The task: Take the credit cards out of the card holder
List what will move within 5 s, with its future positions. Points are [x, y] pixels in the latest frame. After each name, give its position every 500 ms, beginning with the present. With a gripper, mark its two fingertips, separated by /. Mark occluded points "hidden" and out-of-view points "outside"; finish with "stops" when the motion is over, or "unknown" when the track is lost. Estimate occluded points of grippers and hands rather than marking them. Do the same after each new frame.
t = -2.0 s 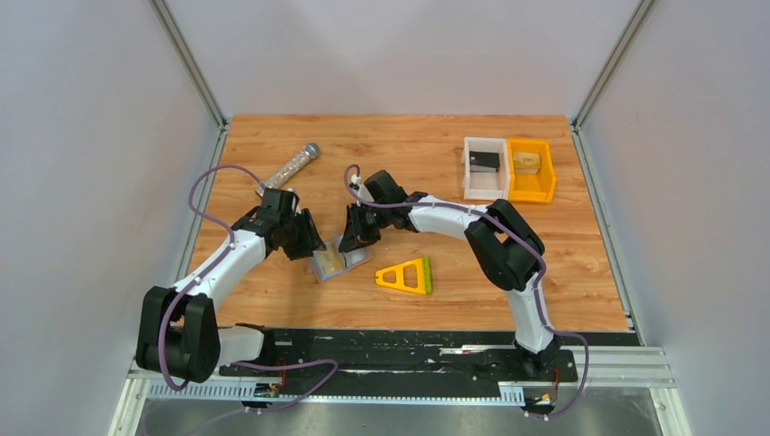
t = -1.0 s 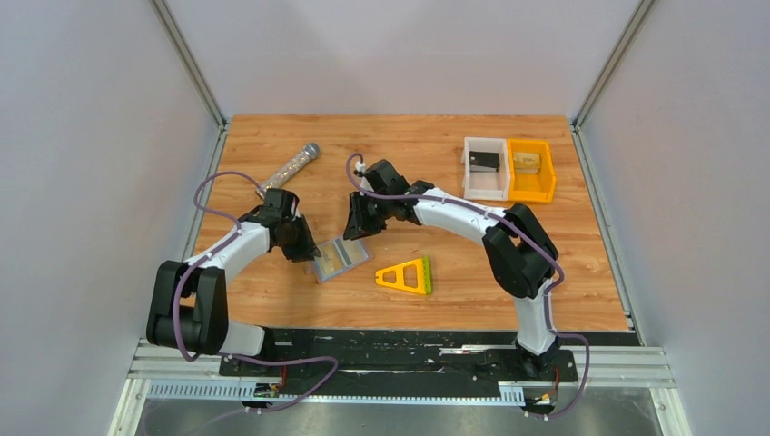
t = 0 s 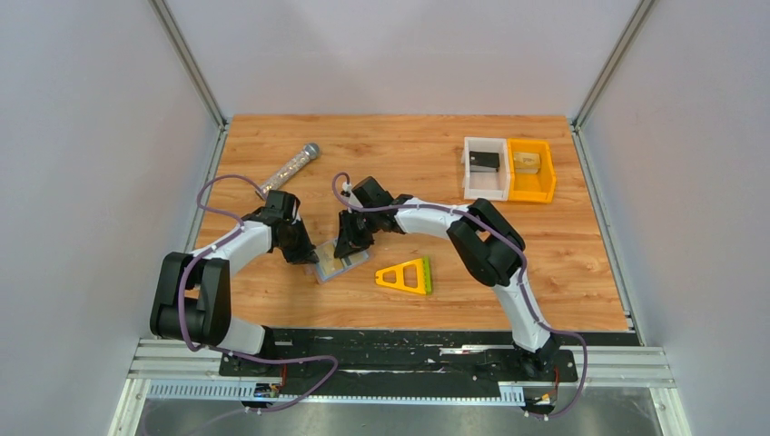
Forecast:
robot's right gripper: [336, 256]/[338, 256] [337, 256]/[337, 256] [338, 255]/[338, 255] [337, 254]/[339, 255] [339, 254]/[339, 254] [348, 250]/[348, 250] [355, 238]/[355, 238] [352, 237]/[355, 237] [346, 246]/[351, 247] [341, 245]/[346, 246] [343, 247]/[343, 247]

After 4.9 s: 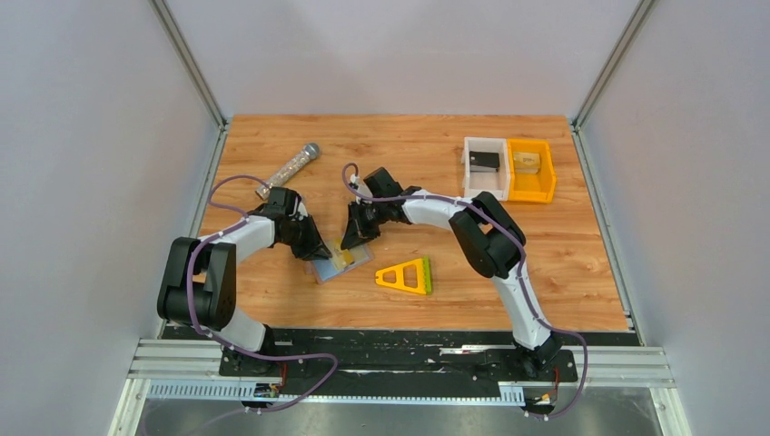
gold credit card: [343, 255] [353, 244] [358, 239] [359, 240] [360, 242] [366, 248] [369, 249] [375, 245] [417, 206] [515, 162] [533, 159]
robot's left gripper: [328, 257]/[331, 255] [322, 252]/[337, 244] [339, 236]/[352, 226] [352, 229]/[353, 228] [357, 233]/[357, 233] [368, 242]/[368, 242] [371, 241]/[371, 241] [365, 243]/[374, 238] [355, 239]/[371, 235] [340, 241]/[362, 241] [340, 241]/[362, 242]
robot's right gripper: [343, 248]/[343, 248] [359, 233]/[359, 233] [360, 227]/[360, 227] [361, 231]/[361, 231] [372, 231]/[377, 231] [382, 232]/[385, 231] [381, 237]/[382, 236] [381, 235]/[381, 235] [429, 197]/[429, 197] [527, 161]/[527, 161] [547, 156]/[547, 156]

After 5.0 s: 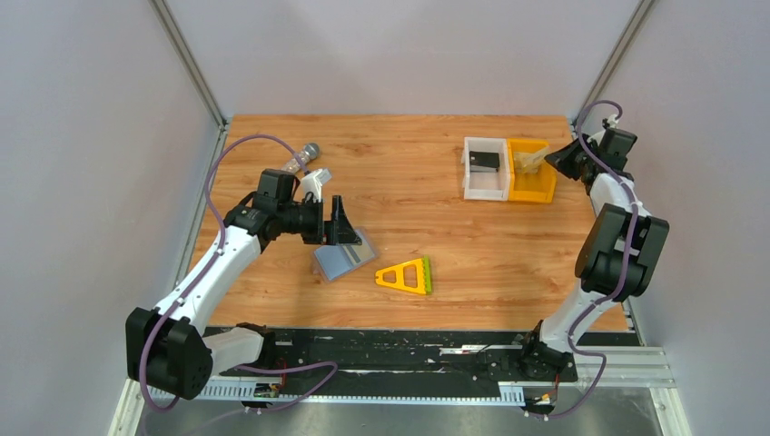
robot's left gripper: [340, 241]/[362, 241] [339, 241]/[362, 241] [339, 242]/[362, 242] [339, 242]/[362, 242] [331, 243]/[357, 240] [324, 256]/[348, 249] [331, 254]/[337, 250] [341, 253]/[341, 253] stops
robot's right gripper: [547, 157]/[547, 157] [544, 154]/[544, 154] [540, 153]/[540, 153] [537, 152]/[539, 155] [541, 143]/[544, 148] [507, 132]/[511, 136] [405, 200]/[411, 202] [371, 230]/[377, 230] [362, 238]/[368, 238] [361, 242]/[366, 243] [358, 243]/[364, 244]

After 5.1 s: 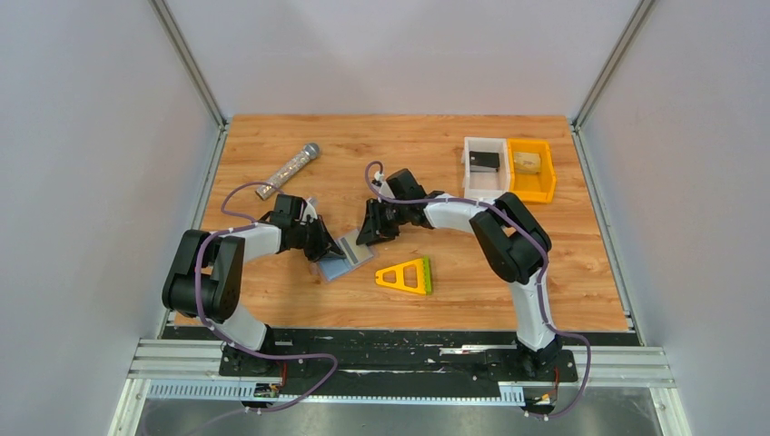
gold credit card with dark stripe: [355, 248] [354, 248] [351, 247] [348, 246] [343, 247] [338, 250] [335, 254] stops
robot's left gripper: [345, 255]/[345, 255] [345, 255]/[345, 255] [344, 256]/[344, 256] [342, 257]/[342, 257] [341, 257]/[341, 257] [334, 258]/[337, 256] [326, 253]/[336, 247] [325, 247]/[337, 239] stops
robot's right gripper: [357, 243]/[362, 244] [352, 245]/[356, 246] [351, 243]/[354, 243] [348, 241]/[350, 241] [346, 241]/[346, 241] [343, 244]/[344, 244] [342, 248]/[344, 248] stops

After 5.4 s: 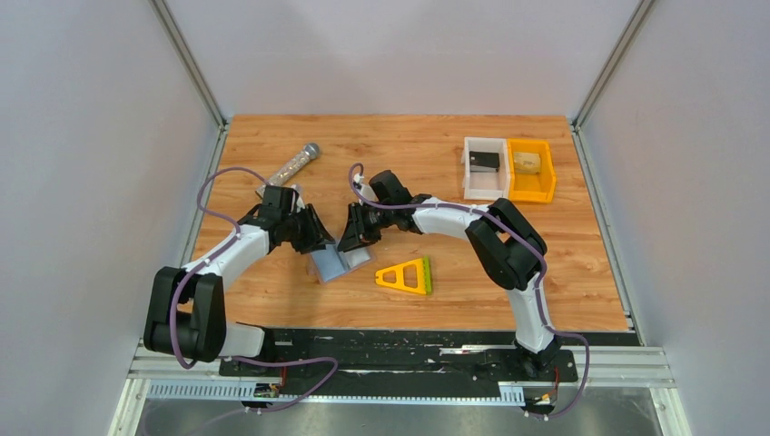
robot's left gripper: [325, 246]/[334, 240] [324, 248]/[334, 242] [328, 245]/[338, 238] [329, 242]/[339, 236] [329, 245]/[338, 239] [326, 248]/[335, 243] [318, 255]/[329, 249] [320, 251]/[326, 248] [321, 259]/[323, 259] stops
robot's right gripper: [338, 249]/[341, 250] [341, 251]/[343, 251] [341, 250]/[343, 250] [341, 250]/[343, 250] [341, 250]/[343, 250] [345, 247]/[347, 248] [355, 243]/[359, 243] [353, 240]/[357, 240] [344, 253]/[348, 253] [341, 257]/[345, 258] [339, 259]/[343, 259]

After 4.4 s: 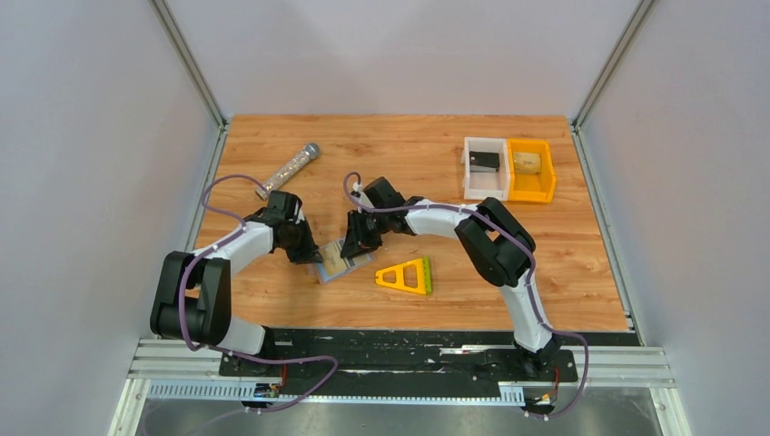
gold credit card with dark stripe: [332, 259] [333, 258] [333, 258] [348, 251] [363, 245] [368, 247] [367, 252] [369, 252] [369, 234] [366, 216] [364, 211]
robot's left gripper: [321, 260]/[322, 259] [321, 260]/[323, 259] [322, 260]/[323, 259] [322, 260]/[323, 259] [322, 249]/[338, 242] [343, 234]/[356, 228] [355, 240]/[363, 236] [363, 239]/[363, 239] [361, 227]/[361, 227] [352, 206]/[352, 206] [351, 204]/[351, 204]
robot's right gripper: [342, 256]/[345, 257] [339, 259]/[343, 259] [341, 259]/[341, 259] [351, 251]/[351, 251] [376, 232]/[376, 232] [378, 246]/[378, 246] [377, 250]/[377, 250] [375, 246]/[379, 246] [381, 239]/[391, 241] [378, 223]/[383, 227] [374, 223]/[374, 223]

